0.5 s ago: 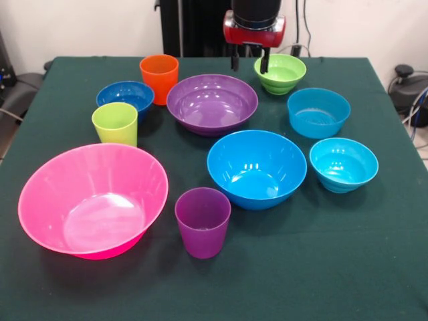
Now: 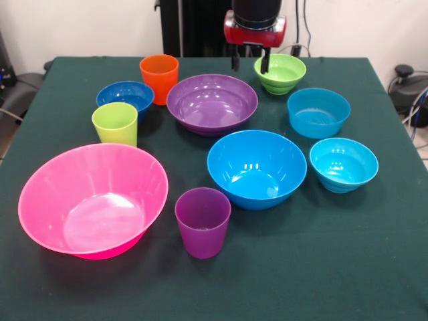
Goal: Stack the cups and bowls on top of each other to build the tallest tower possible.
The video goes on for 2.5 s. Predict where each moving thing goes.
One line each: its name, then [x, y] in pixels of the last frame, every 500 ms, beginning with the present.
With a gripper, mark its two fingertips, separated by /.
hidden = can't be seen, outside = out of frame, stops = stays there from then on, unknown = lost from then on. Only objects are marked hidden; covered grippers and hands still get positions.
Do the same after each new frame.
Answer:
gripper: [262, 72]/[241, 70] [263, 72]/[242, 70] [264, 72]/[243, 70] [276, 71]/[255, 68] [283, 71]/[262, 67] [283, 71]/[262, 67]

